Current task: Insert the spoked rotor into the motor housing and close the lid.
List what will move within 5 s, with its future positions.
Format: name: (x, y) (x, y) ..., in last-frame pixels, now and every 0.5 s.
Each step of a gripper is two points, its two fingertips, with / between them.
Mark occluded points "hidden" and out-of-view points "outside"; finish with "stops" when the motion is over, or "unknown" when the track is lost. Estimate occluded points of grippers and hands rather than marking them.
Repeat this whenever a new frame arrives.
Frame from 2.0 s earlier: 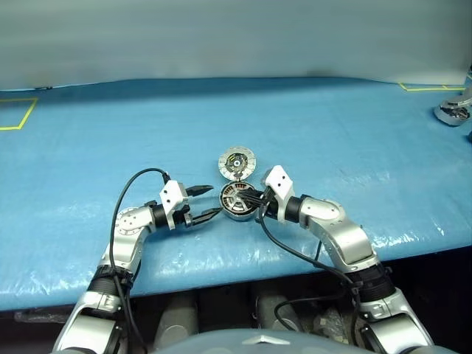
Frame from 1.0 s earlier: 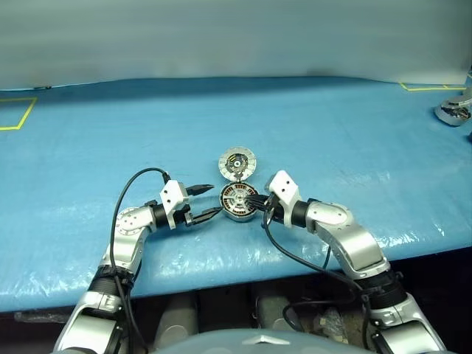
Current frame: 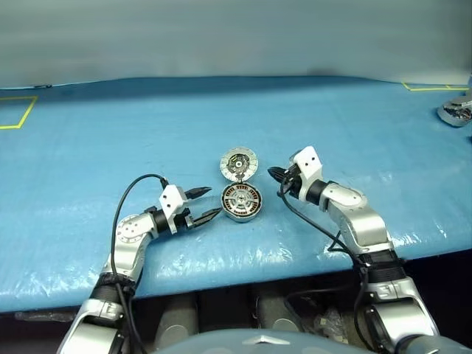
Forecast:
round silver motor lid: (237, 164) (237, 164) (227, 164) (217, 166) (218, 166) (218, 166) (218, 166) (221, 166) (221, 166) (223, 164) (228, 163)
left gripper: (212, 188)/(222, 209) (207, 189)/(220, 207) (203, 188)/(217, 206) (200, 188)/(214, 206) (196, 188)/(211, 205) (195, 187)/(211, 204) (195, 187)/(210, 204) (187, 181)/(205, 196) (170, 161)/(188, 168) (197, 148)/(211, 148) (209, 149)/(216, 145)
right gripper: (269, 168)/(268, 170) (263, 153)/(255, 155) (243, 155)/(238, 156) (246, 155)/(240, 156) (261, 162)/(255, 169) (265, 170)/(263, 180) (270, 178)/(270, 190) (256, 136)/(249, 148) (272, 170)/(268, 173) (281, 179)/(278, 181) (284, 179)/(281, 180)

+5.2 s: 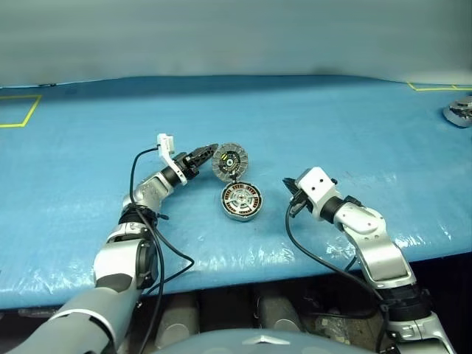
round silver motor lid: (230, 162) (246, 170) (250, 187) (250, 194) (250, 194) (249, 193) (249, 194) (248, 194) (247, 194) (244, 194) (239, 199)
left gripper: (212, 149)/(218, 145) (235, 161)/(241, 163) (237, 179)/(244, 186) (220, 175)/(230, 186) (210, 175)/(222, 191) (211, 187)/(223, 206) (212, 188)/(223, 206) (211, 189)/(222, 207) (211, 191)/(223, 209) (210, 196)/(222, 214) (212, 198)/(225, 216)
right gripper: (285, 178)/(282, 180) (291, 172)/(288, 173) (298, 165)/(295, 167) (284, 167)/(281, 168) (267, 171)/(257, 180) (258, 176)/(242, 191) (253, 178)/(236, 196) (250, 179)/(233, 199) (248, 179)/(232, 195) (247, 181)/(228, 196) (244, 184)/(223, 198)

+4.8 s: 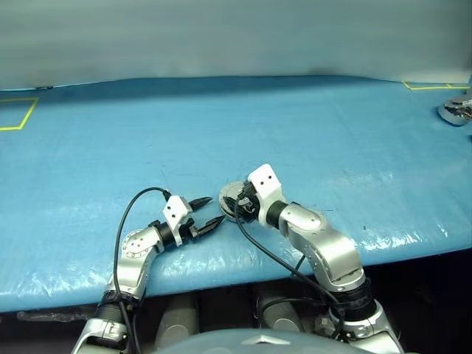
round motor housing: (239, 202) (239, 202) (237, 203) (238, 203) (239, 204) (241, 205) (243, 206) (243, 206) (241, 206) (241, 206) (249, 189)
round silver motor lid: (239, 199) (239, 199) (237, 200) (237, 200) (239, 201) (241, 202) (243, 202) (243, 202) (240, 202) (240, 202) (249, 185)
left gripper: (212, 198)/(225, 216) (212, 198)/(224, 215) (210, 198)/(223, 216) (210, 188)/(216, 195) (220, 193)/(221, 195) (223, 198)/(225, 200) (225, 199)/(226, 201) (225, 201)/(226, 204) (225, 202)/(226, 204) (225, 202)/(226, 204) (215, 183)/(217, 183)
right gripper: (244, 183)/(223, 197) (244, 186)/(223, 201) (243, 187)/(221, 202) (243, 187)/(222, 202) (245, 187)/(223, 203) (247, 188)/(226, 204) (250, 179)/(227, 191) (256, 203)/(253, 195) (259, 206)/(257, 197) (259, 206)/(257, 197) (268, 189)/(268, 180)

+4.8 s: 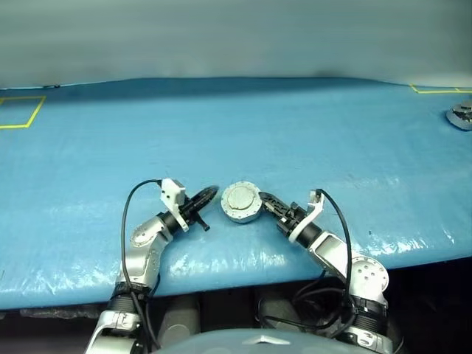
round motor housing: (242, 204) (260, 167) (252, 165) (243, 163) (233, 170) (229, 174) (213, 172) (171, 162) (132, 157) (125, 161) (123, 164)
round silver motor lid: (241, 200) (260, 163) (252, 160) (243, 159) (232, 167) (229, 172) (212, 169) (169, 159) (131, 153) (124, 157) (122, 159)
left gripper: (217, 187)/(218, 189) (212, 178)/(216, 175) (217, 171)/(220, 165) (222, 168)/(225, 159) (231, 174)/(236, 163) (235, 176)/(239, 163) (218, 172)/(220, 160) (175, 161)/(174, 150) (134, 155)/(129, 142) (78, 162)/(82, 139) (134, 161)/(153, 161)
right gripper: (260, 201)/(259, 192) (279, 170)/(281, 161) (272, 165)/(274, 155) (264, 161)/(265, 152) (255, 165)/(254, 156) (251, 167)/(250, 158) (252, 167)/(250, 159) (252, 166)/(250, 157) (252, 165)/(251, 156) (260, 164)/(249, 159) (279, 161)/(260, 169)

